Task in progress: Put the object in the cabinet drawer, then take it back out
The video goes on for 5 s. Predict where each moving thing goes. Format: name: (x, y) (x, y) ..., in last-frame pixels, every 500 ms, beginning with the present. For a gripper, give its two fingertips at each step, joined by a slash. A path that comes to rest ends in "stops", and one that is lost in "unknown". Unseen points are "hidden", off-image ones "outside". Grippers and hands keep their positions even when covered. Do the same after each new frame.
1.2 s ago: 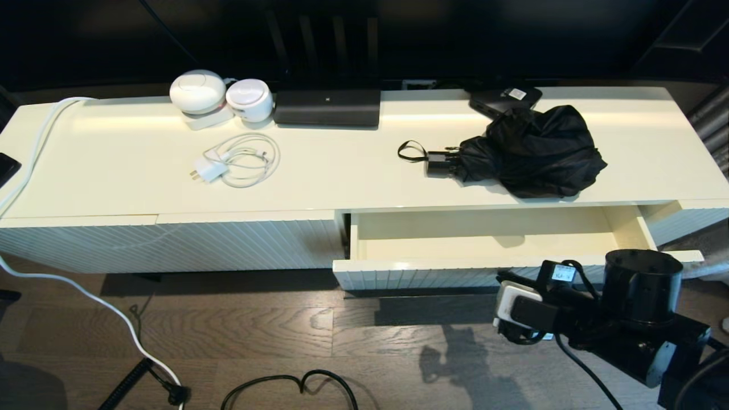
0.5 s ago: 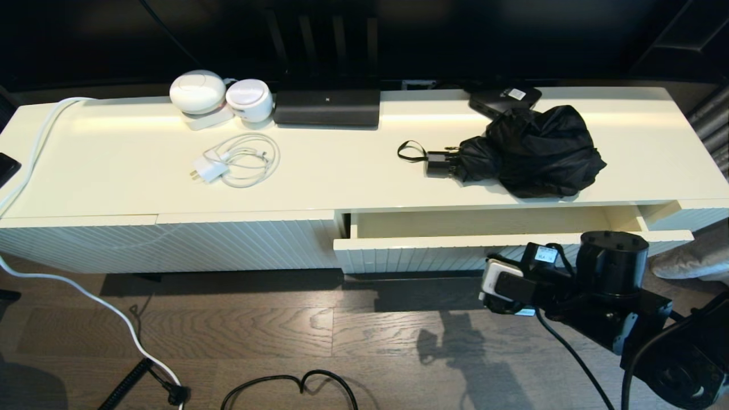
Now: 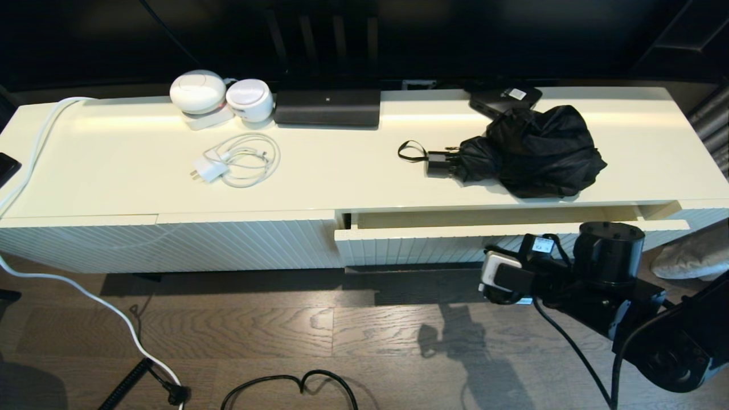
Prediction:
robot's right gripper: (488, 251)/(489, 250) (488, 244)/(488, 242) (484, 238)/(484, 237) (480, 235)/(480, 234) (499, 254)/(500, 253) (569, 257)/(570, 256) outside outside stops

